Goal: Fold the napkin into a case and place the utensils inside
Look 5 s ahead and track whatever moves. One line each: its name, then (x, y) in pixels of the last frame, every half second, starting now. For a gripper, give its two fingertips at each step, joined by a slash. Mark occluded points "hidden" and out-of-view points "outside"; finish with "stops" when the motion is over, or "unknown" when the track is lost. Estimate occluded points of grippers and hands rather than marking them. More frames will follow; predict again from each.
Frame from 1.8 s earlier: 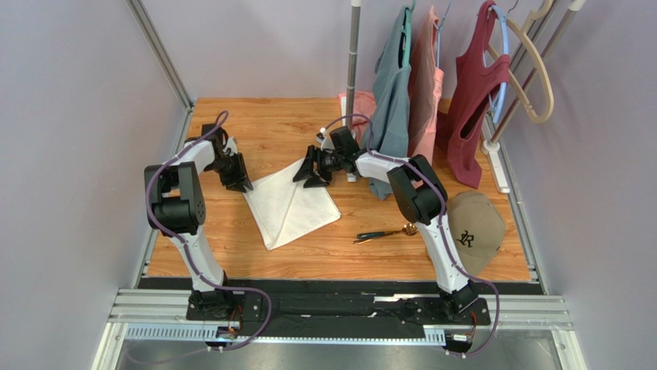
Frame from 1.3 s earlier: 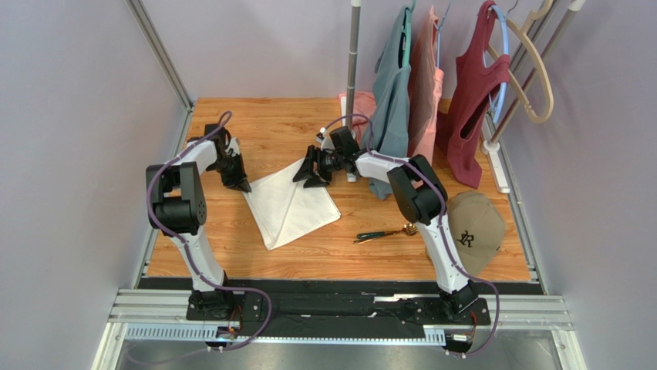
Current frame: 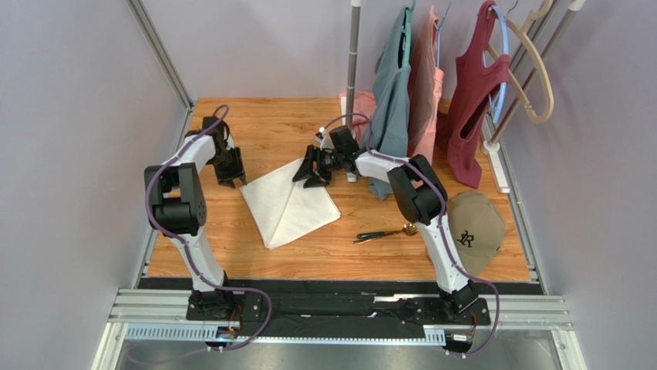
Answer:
robot's left gripper: (236, 186)/(246, 183) (251, 183)/(251, 183) (251, 191)/(251, 191) (251, 192)/(251, 192) (252, 190)/(252, 190) (250, 188)/(250, 188) (255, 186)/(255, 186) (278, 208)/(278, 208) (277, 221)/(283, 215) (289, 218)/(293, 211) (289, 219)/(292, 214)
robot's right gripper: (294, 179)/(304, 185) (284, 179)/(297, 184) (253, 209)/(265, 211) (248, 224)/(259, 227) (254, 239)/(265, 242) (263, 241)/(273, 244) (275, 179)/(284, 185) (273, 172)/(282, 179) (271, 173)/(280, 181) (272, 190)/(281, 197) (279, 181)/(288, 189)

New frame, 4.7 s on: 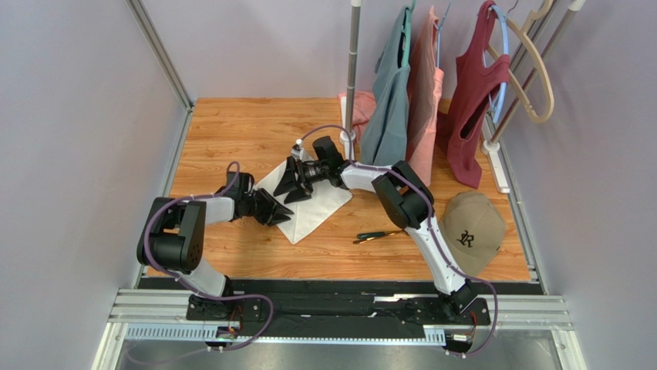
robot's left gripper: (289, 219)/(292, 214) (289, 219)/(292, 214) (289, 219)/(292, 215) (289, 219)/(293, 214) (281, 186)/(288, 180) (287, 164)/(289, 162) (244, 188)/(259, 175) (238, 209)/(250, 198) (239, 208)/(251, 198) (242, 202)/(249, 198) (245, 196)/(245, 196)
robot's right gripper: (275, 193)/(284, 200) (280, 172)/(287, 179) (275, 161)/(282, 168) (271, 145)/(281, 151) (280, 125)/(292, 133) (295, 166)/(305, 172) (286, 220)/(304, 211) (294, 231)/(310, 212) (295, 231)/(312, 213) (294, 232)/(311, 213) (285, 243)/(300, 223)

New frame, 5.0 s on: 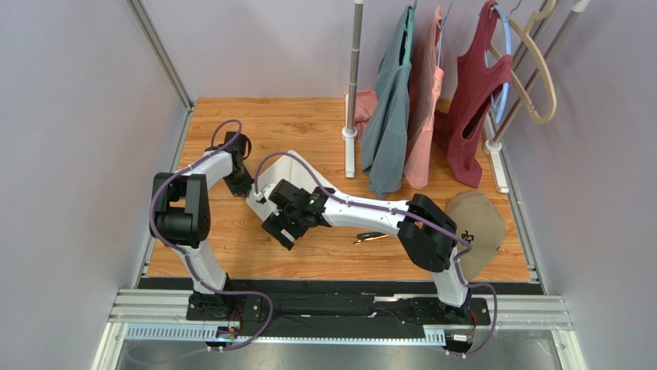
white cloth napkin: (294, 198) (294, 198) (294, 198) (263, 202) (223, 208) (196, 211) (233, 206) (257, 203) stops
robot's left gripper: (246, 196)/(246, 196) (247, 196)/(247, 196) (246, 196)/(246, 196) (242, 193)/(242, 193) (187, 178)/(187, 178) (218, 162)/(218, 162) (271, 165)/(271, 165) (276, 152)/(293, 147) (278, 161)/(292, 157) (289, 201)/(304, 198) (293, 217)/(299, 216)
robot's right gripper: (284, 244)/(299, 224) (283, 244)/(291, 233) (288, 243)/(292, 236) (284, 242)/(284, 242) (215, 249)/(215, 249) (227, 222)/(227, 222) (279, 222)/(279, 222) (294, 226)/(305, 229) (307, 194)/(315, 195) (302, 207)/(308, 208) (301, 214)/(307, 215)

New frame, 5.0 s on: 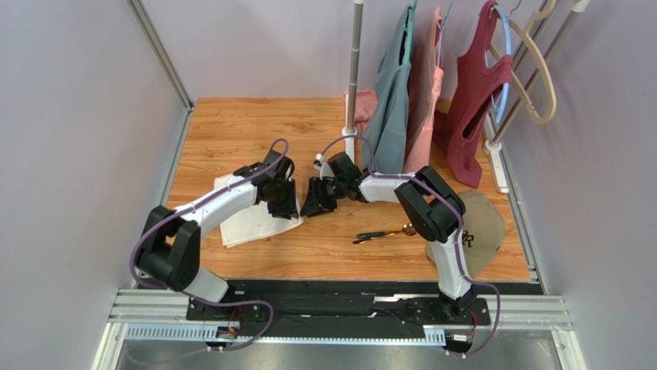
white cloth napkin: (258, 203) (258, 203) (258, 203) (258, 203) (259, 203) (261, 204) (263, 203) (266, 202) (279, 206) (289, 208) (291, 209)
robot's left gripper: (292, 217)/(298, 216) (292, 219)/(299, 218) (295, 217)/(299, 216) (295, 218)/(301, 218) (301, 216)/(301, 216) (302, 220)/(305, 220) (253, 180)/(270, 174) (234, 202)/(247, 190) (237, 203)/(250, 189) (247, 192)/(247, 192) (242, 189)/(242, 189)
robot's right gripper: (301, 214)/(307, 215) (301, 216)/(302, 216) (301, 216)/(301, 216) (301, 216)/(301, 216) (301, 215)/(301, 215) (303, 214)/(303, 214) (307, 198)/(314, 196) (290, 212)/(294, 211) (321, 216)/(325, 215) (308, 199)/(314, 197) (327, 209)/(331, 208)

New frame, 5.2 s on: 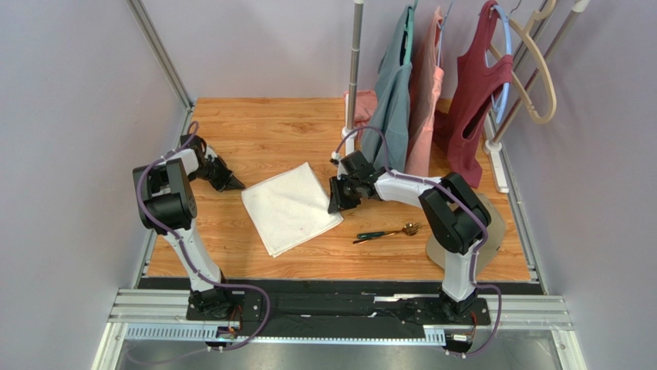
white cloth napkin: (292, 209) (297, 210) (298, 210) (297, 210) (296, 211) (294, 212) (299, 212) (305, 211) (309, 211) (312, 211) (315, 211)
robot's left gripper: (243, 187)/(243, 187) (231, 175)/(237, 169) (213, 181)/(218, 175) (205, 177)/(210, 171) (206, 177)/(211, 171) (207, 179)/(212, 172) (222, 189)/(231, 179) (245, 207)/(253, 193) (260, 205)/(269, 191) (280, 200)/(291, 187) (294, 202)/(305, 191)
robot's right gripper: (329, 212)/(334, 211) (325, 205)/(334, 203) (257, 210)/(275, 195) (262, 231)/(279, 214) (261, 233)/(273, 222) (267, 228)/(270, 226) (274, 230)/(274, 230) (279, 212)/(279, 212) (286, 210)/(286, 210) (293, 211)/(293, 211) (304, 215)/(304, 215)

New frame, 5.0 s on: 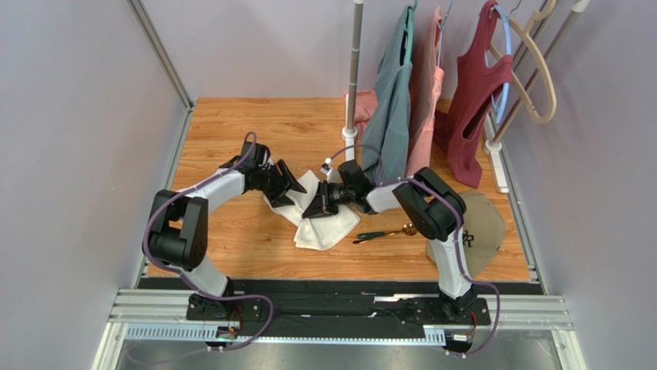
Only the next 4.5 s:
robot's left gripper: (294, 202)/(305, 191) (288, 197)/(298, 189) (282, 189)/(292, 184) (297, 214)/(308, 203) (297, 210)/(308, 199) (299, 215)/(308, 205) (304, 210)/(305, 209) (306, 210)/(306, 210) (314, 208)/(314, 208) (317, 209)/(317, 209)
robot's right gripper: (304, 215)/(304, 215) (309, 216)/(309, 216) (311, 213)/(311, 213) (304, 217)/(304, 217) (304, 217)/(304, 217) (304, 216)/(304, 216) (306, 214)/(310, 215) (315, 203)/(315, 203) (316, 211)/(316, 211) (319, 210)/(319, 210)

